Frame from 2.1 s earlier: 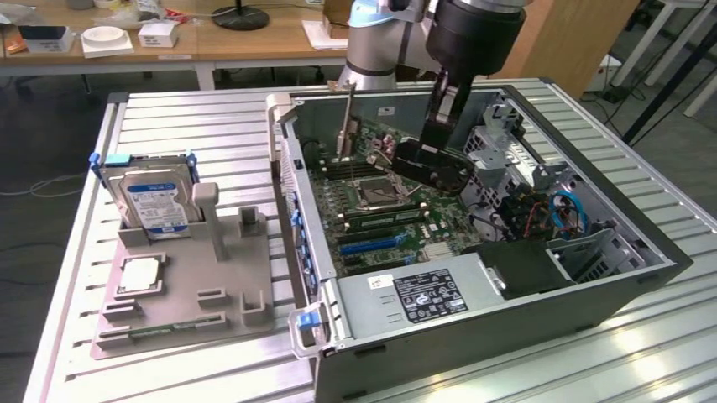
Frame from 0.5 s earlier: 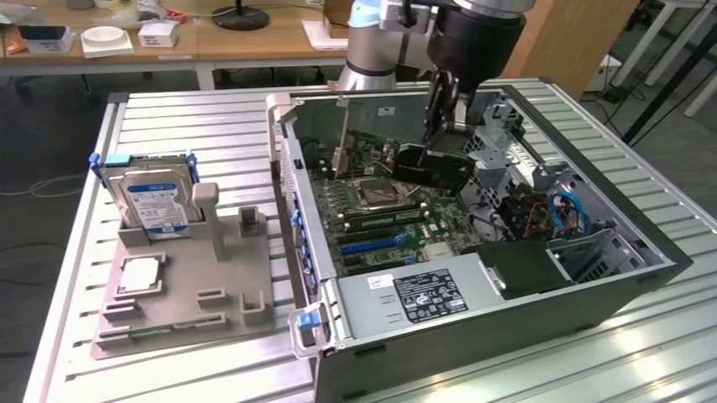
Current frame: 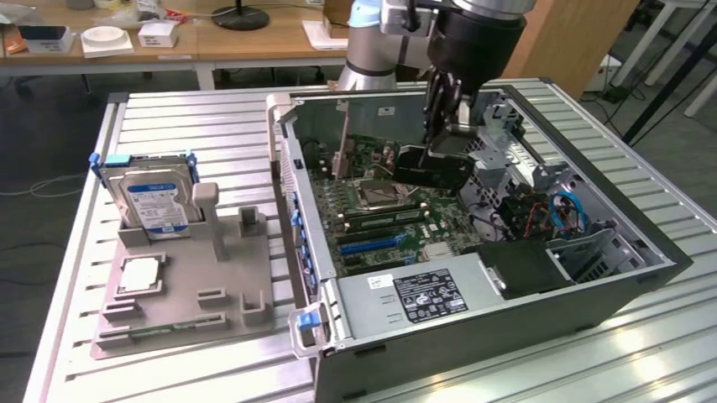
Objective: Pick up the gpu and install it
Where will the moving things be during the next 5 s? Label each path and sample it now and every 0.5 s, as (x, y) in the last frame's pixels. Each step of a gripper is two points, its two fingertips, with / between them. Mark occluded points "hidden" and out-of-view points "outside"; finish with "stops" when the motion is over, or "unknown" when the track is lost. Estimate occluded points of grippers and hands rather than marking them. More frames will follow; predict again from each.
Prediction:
graphics card: (404, 160) (404, 162) (403, 165) (403, 168) (403, 171) (402, 176) (401, 180) (400, 184) (399, 189) (398, 193) (397, 197)
gripper: (427, 157)/(428, 166) (426, 158)/(429, 167) (426, 159)/(430, 168) (427, 160)/(431, 169) (426, 162)/(431, 171) (424, 166)/(429, 175) (423, 171)/(428, 180) (427, 173)/(431, 182) (422, 179)/(427, 188) (420, 184)/(424, 193) (417, 189)/(422, 198)

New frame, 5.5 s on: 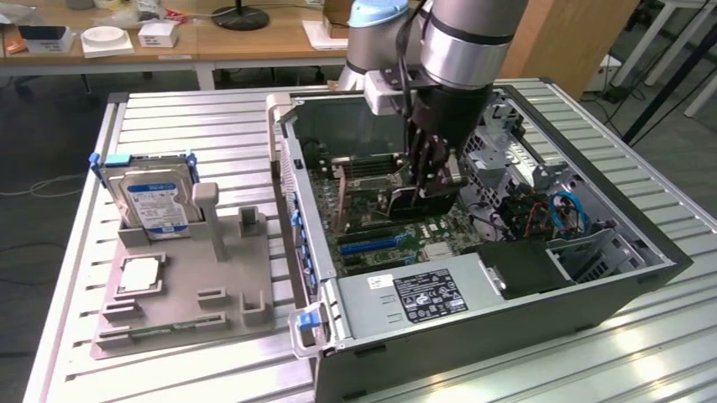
graphics card: (395, 201) (394, 204) (391, 208) (387, 213) (383, 217) (380, 221) (378, 221) stops
gripper: (415, 194)/(419, 203) (414, 196)/(418, 205) (411, 200)/(415, 209) (405, 204)/(409, 213) (401, 208)/(404, 217) (396, 212)/(400, 220) (394, 213)/(397, 222) (391, 212)/(394, 220) stops

